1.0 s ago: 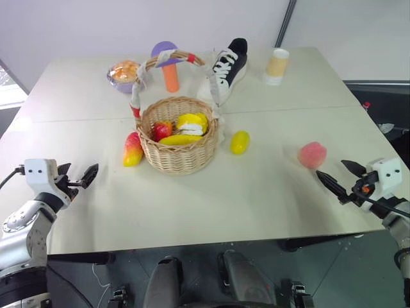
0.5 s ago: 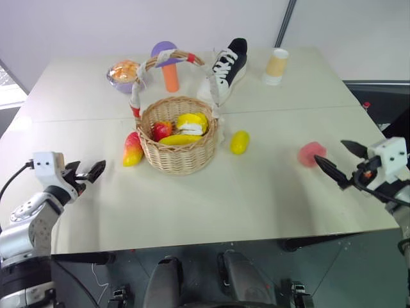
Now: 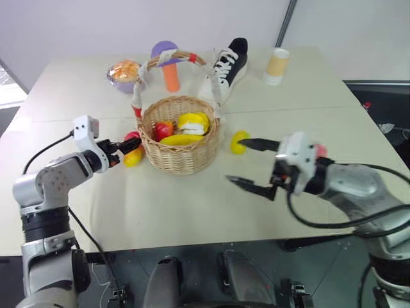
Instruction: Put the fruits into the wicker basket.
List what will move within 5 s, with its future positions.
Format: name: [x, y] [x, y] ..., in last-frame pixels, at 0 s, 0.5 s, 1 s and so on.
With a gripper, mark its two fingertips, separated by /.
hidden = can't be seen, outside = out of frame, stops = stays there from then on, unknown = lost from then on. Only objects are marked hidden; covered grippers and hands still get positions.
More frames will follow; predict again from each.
red and yellow mango: [133, 149] [135, 148] [154, 142] [174, 136] [186, 138] [187, 139] [187, 139] [187, 139] hidden hidden hidden
yellow lemon: [240, 142] [240, 142] [240, 142] [240, 142] [240, 142] [240, 142] [256, 121] [194, 111] [181, 117] [179, 121] [184, 122]
left gripper: [132, 141]/[142, 139] [142, 145]/[146, 148] [153, 129]/[163, 139] [164, 113]/[180, 130] [175, 109]/[192, 132] [179, 121]/[195, 147] [147, 117]/[166, 139] [140, 123]/[160, 143] [175, 130]/[191, 156] [236, 137]/[248, 171] [226, 137]/[239, 168]
right gripper: [225, 176]/[237, 141] [206, 190]/[217, 151] [217, 172]/[232, 142] [227, 153]/[247, 132] [239, 135]/[263, 129] [229, 139]/[250, 136] [250, 130]/[267, 122] [191, 122]/[206, 109] [224, 136]/[245, 121] [302, 155]/[331, 141] [299, 149]/[324, 143]

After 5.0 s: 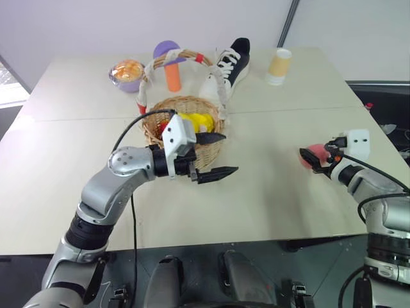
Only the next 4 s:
yellow lemon: [184, 122] [181, 123] [184, 123] [185, 123] [179, 124] [235, 119] [290, 114] [319, 114] [316, 114]
pink peach: [315, 157] [304, 142] [190, 110] [163, 130] [154, 126] [211, 117] [268, 107] [299, 103] [296, 103]
wicker basket: [183, 125] [179, 125] [183, 125] [183, 125] [176, 125] [234, 118] [291, 111] [322, 110] [319, 110]
left gripper: [226, 137]/[239, 168] [204, 132]/[218, 162] [139, 123]/[158, 146] [145, 121]/[165, 145] [154, 120]/[174, 142] [175, 121]/[193, 144] [196, 122]/[212, 146] [202, 123]/[217, 148] [159, 132]/[178, 149]
right gripper: [299, 149]/[324, 143] [290, 142]/[316, 135] [177, 116]/[201, 101] [179, 139]/[197, 108] [207, 117]/[229, 105] [266, 116]/[281, 109] [326, 115]/[334, 112] [345, 112]/[360, 115] [268, 137]/[287, 124]

